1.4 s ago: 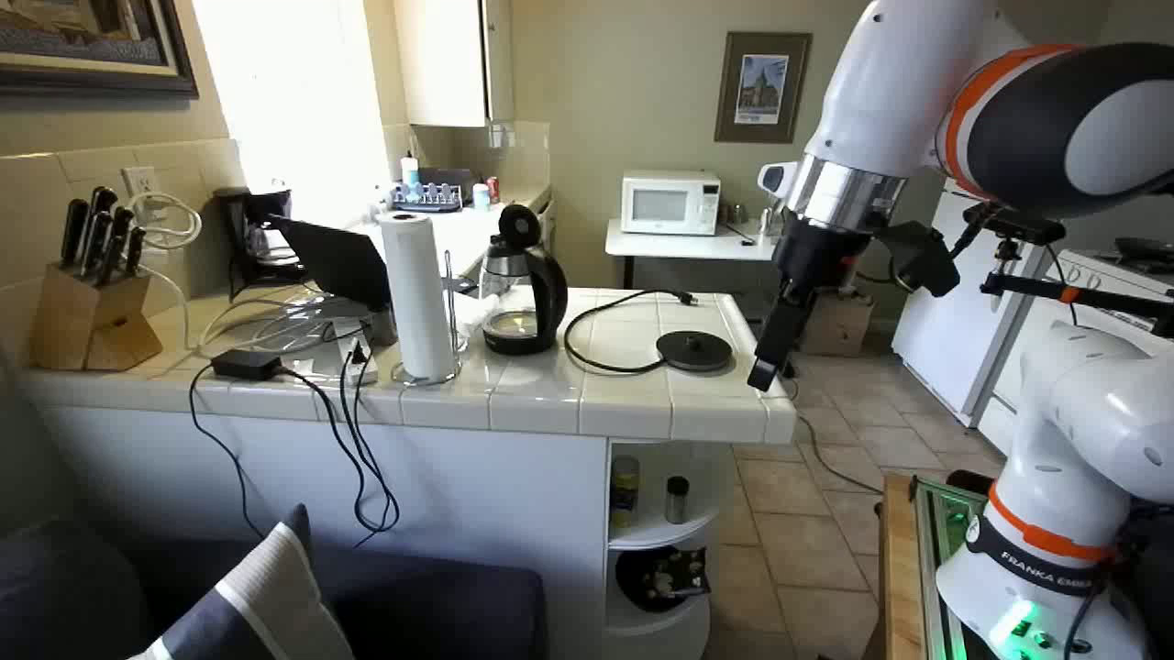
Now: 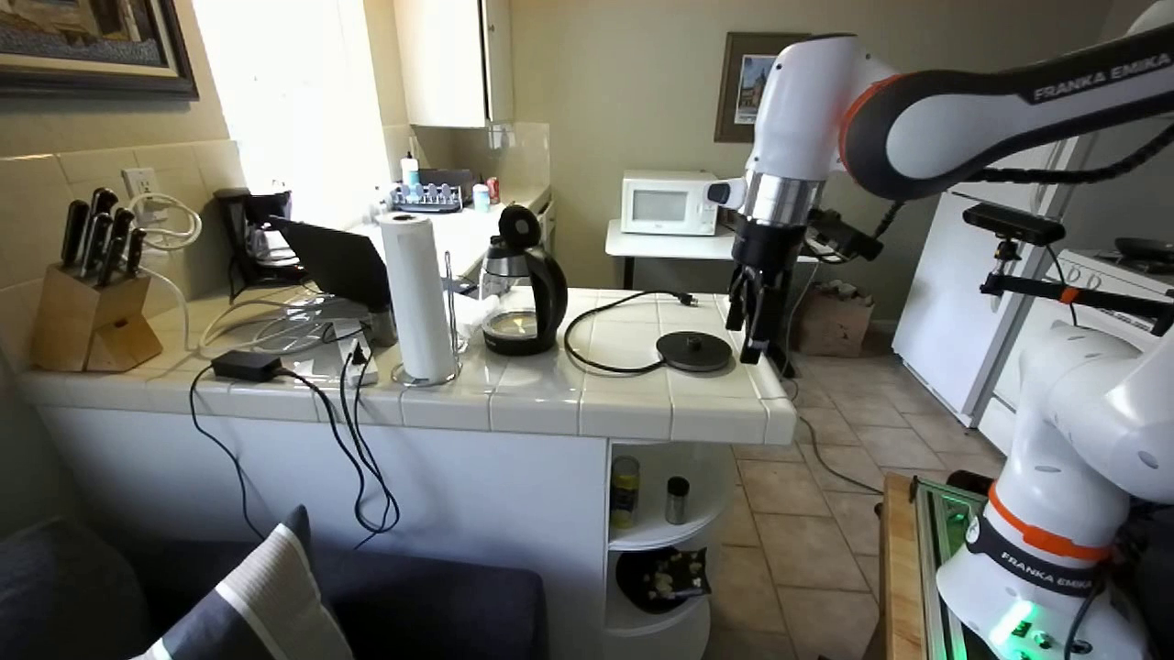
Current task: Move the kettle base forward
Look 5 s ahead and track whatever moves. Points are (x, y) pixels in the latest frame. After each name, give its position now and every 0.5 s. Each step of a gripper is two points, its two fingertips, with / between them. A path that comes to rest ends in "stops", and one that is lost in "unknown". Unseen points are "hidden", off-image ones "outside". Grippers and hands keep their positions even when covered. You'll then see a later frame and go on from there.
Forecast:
round black kettle base: (695, 350) (695, 350) (695, 350) (695, 350) (695, 350) (695, 350) (695, 350) (695, 350) (695, 350) (711, 355) (725, 355)
gripper: (732, 330)/(747, 360) (708, 331)/(738, 358) (692, 330)/(726, 352) (691, 329)/(724, 352) (665, 335)/(696, 357) (657, 353)/(687, 370) (653, 354)/(674, 366) (649, 363)/(660, 369) (648, 366)/(657, 371) (654, 366)/(657, 368) (672, 361)/(673, 363)

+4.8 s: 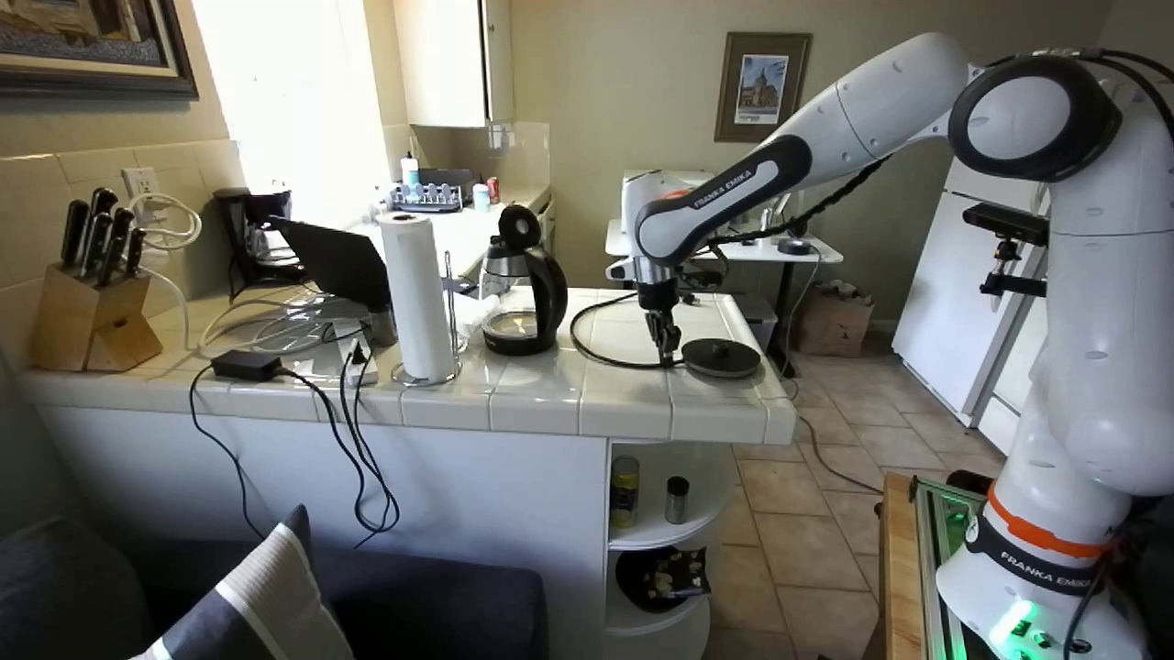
round black kettle base: (721, 358) (724, 352) (712, 350) (701, 352) (698, 351) (684, 351) (656, 352) (642, 352) stops
gripper: (665, 364)/(667, 366) (671, 353)/(671, 355) (662, 341)/(660, 343) (668, 336)/(665, 338) (669, 333)/(666, 334) (666, 332)/(663, 333) (653, 333)/(649, 334) (651, 332)/(642, 333) (643, 312)/(612, 313) (628, 285)/(590, 285) (647, 266)/(615, 272)

